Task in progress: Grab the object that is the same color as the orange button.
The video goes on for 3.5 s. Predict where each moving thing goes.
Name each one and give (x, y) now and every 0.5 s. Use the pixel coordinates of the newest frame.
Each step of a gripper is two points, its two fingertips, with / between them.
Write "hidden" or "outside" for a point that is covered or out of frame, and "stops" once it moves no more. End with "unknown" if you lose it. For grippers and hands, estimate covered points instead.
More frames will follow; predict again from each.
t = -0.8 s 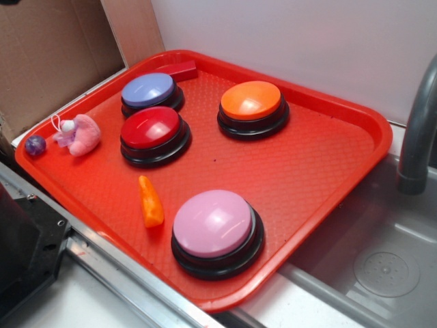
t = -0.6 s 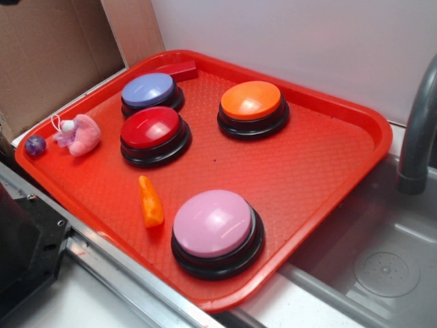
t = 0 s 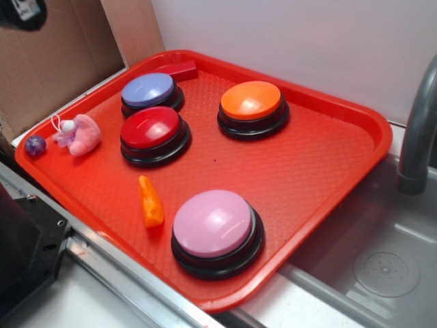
orange toy carrot: (151, 202) (151, 202) (151, 202) (151, 202) (151, 202) (137, 185) (111, 128) (99, 60)
robot's right gripper: outside/(31, 22) (51, 104)/(109, 89) (102, 160)/(157, 142) (119, 199)/(174, 181) (129, 214)/(175, 199) (138, 199)/(162, 190) (119, 133)/(143, 131) (105, 49)/(128, 50)

